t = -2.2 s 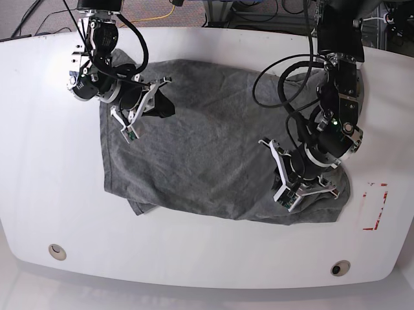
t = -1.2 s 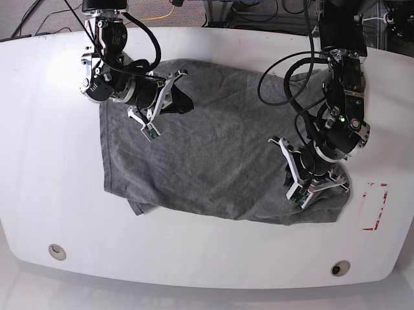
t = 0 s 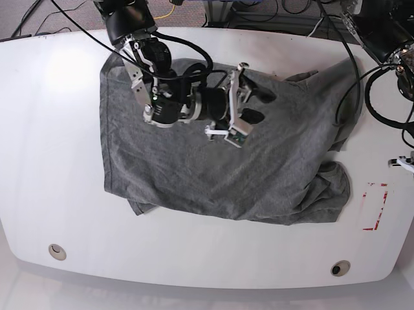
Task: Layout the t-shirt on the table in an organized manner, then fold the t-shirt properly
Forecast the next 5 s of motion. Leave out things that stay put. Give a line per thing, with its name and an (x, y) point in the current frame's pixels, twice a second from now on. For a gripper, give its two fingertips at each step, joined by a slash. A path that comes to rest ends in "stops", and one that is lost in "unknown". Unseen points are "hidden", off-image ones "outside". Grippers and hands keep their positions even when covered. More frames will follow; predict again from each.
robot's right gripper: (267, 103)/(256, 119) (301, 79)/(291, 104) (307, 74)/(299, 99) (302, 71)/(297, 97) (306, 74)/(300, 100) (307, 81)/(300, 104) (310, 86)/(303, 106) (328, 77)/(322, 98) (320, 75)/(315, 95) (318, 82)/(312, 101) (311, 93)/(310, 98)

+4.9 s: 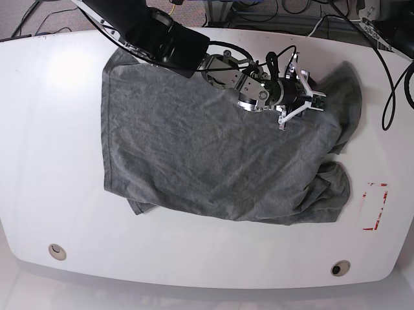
grey t-shirt: (224, 141) (223, 141) (213, 148) (207, 154) (199, 156) (188, 155) (174, 153) (160, 151) (153, 150) (148, 149) (145, 148)
robot's left gripper: outside outside outside outside (402, 180)/(402, 180) (362, 181)/(361, 181) (275, 183)/(275, 183) (206, 211)/(200, 205) (171, 235)/(152, 212) (190, 258)/(164, 242) (201, 225)/(175, 213)
robot's right gripper: (313, 88)/(309, 101) (307, 93)/(307, 95) (278, 139)/(276, 141) (223, 163)/(222, 166) (165, 180)/(163, 182) (117, 189)/(114, 190) (100, 182)/(98, 184) (101, 177)/(98, 178) (94, 165)/(91, 167) (87, 161)/(85, 163) (80, 162)/(78, 163)

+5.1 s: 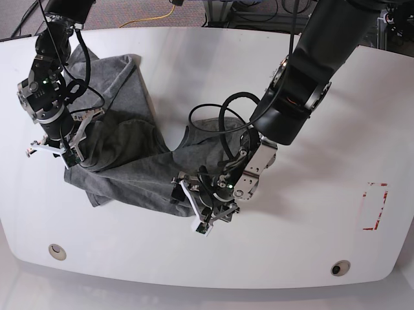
grey t-shirt: (144, 147) (144, 147) (144, 147) (144, 147) (144, 147) (144, 147) (144, 147) (139, 152) (141, 200) (164, 245) (182, 266)
robot's left gripper: (200, 219)/(174, 208) (199, 230)/(172, 217) (248, 219)/(218, 210) (277, 188)/(248, 182) (268, 173)/(240, 167) (249, 161)/(222, 152) (237, 157)/(235, 156) (249, 205)/(247, 204) (262, 297)/(259, 296) outside outside
robot's right gripper: (81, 162)/(79, 163) (81, 161)/(79, 163) (81, 162)/(79, 163) (82, 162)/(79, 163) (86, 161)/(83, 162) (86, 161)/(83, 162) (86, 162)/(83, 163) (78, 182)/(76, 183) (64, 234)/(61, 235) (53, 297)/(51, 298) outside

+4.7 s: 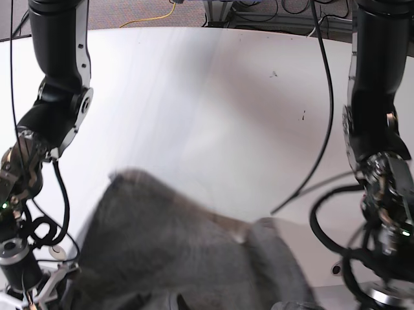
grey t-shirt: (178, 258) (184, 271) (158, 228) (150, 211) (150, 210) (148, 209) (146, 206) (139, 202) (136, 198) (135, 197) (133, 196)
robot's left gripper: outside outside outside (248, 276)/(241, 273) (221, 213)/(214, 211) (231, 216)/(225, 215) (225, 211)/(219, 210) (241, 214)/(235, 213) (254, 213)/(248, 211) (292, 212)/(285, 211) (344, 222)/(338, 221)
robot's right gripper: outside outside (61, 264)/(59, 265) (79, 230)/(77, 232) (78, 227)/(76, 228) (68, 211)/(66, 212) (70, 201)/(67, 202) (53, 186)/(51, 187) (61, 162)/(59, 163) (77, 153)/(45, 170) (136, 164)/(100, 187)

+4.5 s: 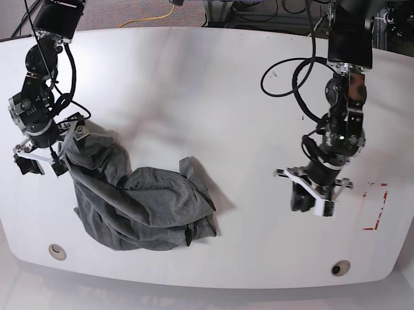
robot's left gripper: (297, 213)/(291, 212) (347, 222)/(340, 222) (365, 219)/(359, 218) (369, 211)/(363, 211) (368, 207)/(362, 207) stops
robot's right gripper: (78, 154)/(44, 171) (140, 163)/(105, 187) (172, 166)/(140, 192) (183, 163)/(156, 188) (181, 166)/(154, 188) (170, 167)/(143, 188) (163, 168)/(137, 188) (164, 172)/(140, 190) (168, 179)/(142, 197) (174, 178)/(159, 189) (169, 182)/(165, 185)

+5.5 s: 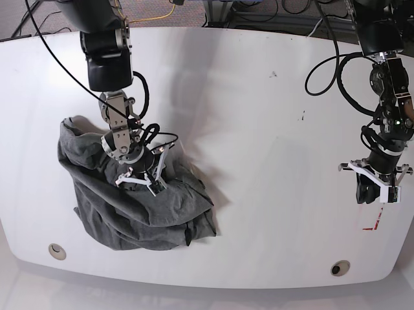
grey t-shirt: (131, 192) (131, 190) (131, 185) (130, 178) (127, 175) (125, 172) stops
robot's left gripper: (368, 206)/(361, 205) (365, 206)/(358, 206) (339, 209)/(333, 208) (309, 205)/(303, 204) (261, 206)/(255, 204) (235, 209)/(229, 208) (239, 207)/(213, 206) (226, 203)/(200, 200) (227, 200)/(200, 196) (236, 201)/(208, 198) (214, 210)/(186, 205)
robot's right gripper: (162, 181)/(161, 182) (157, 179)/(156, 179) (139, 143)/(138, 144) (97, 111)/(96, 111) (92, 98)/(91, 98) (93, 95)/(92, 96) (93, 97)/(92, 97) (98, 99)/(96, 99) stops

